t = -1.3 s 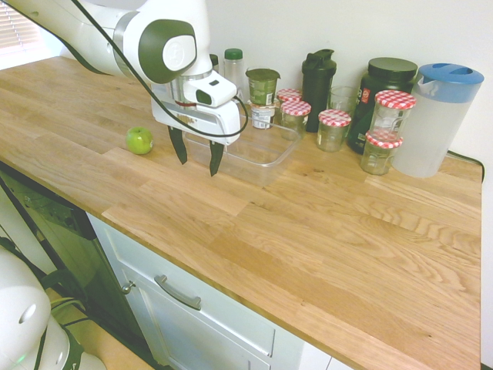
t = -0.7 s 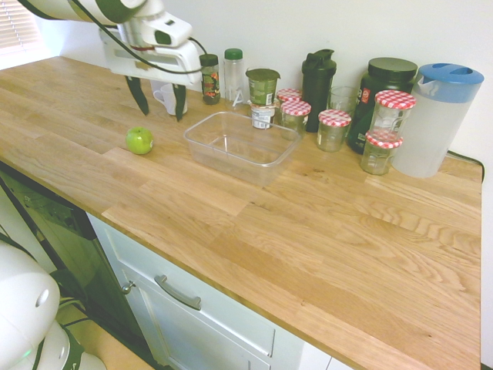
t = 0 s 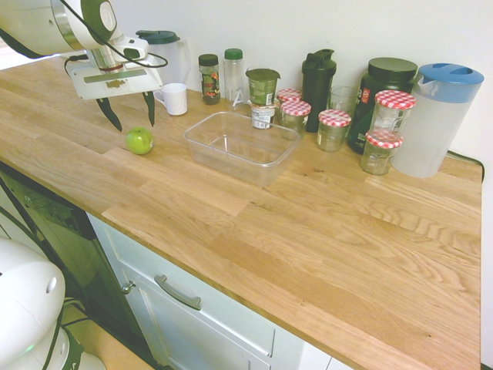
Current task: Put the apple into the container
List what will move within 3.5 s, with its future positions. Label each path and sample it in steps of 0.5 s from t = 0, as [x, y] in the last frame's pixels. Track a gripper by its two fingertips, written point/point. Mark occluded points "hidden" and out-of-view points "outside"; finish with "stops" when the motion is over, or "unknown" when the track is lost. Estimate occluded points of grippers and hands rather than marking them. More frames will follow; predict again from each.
green apple: [139, 140] [141, 140] [143, 140] [169, 97] [209, 105] [233, 132] [235, 146] [236, 153]
gripper: [153, 122]/[123, 126] [160, 138]/[131, 143] [159, 139]/[130, 144] [175, 95]/[150, 96] [238, 112]/[216, 108] [245, 142]/[223, 137] [246, 145]/[224, 140] [247, 132]/[221, 126]

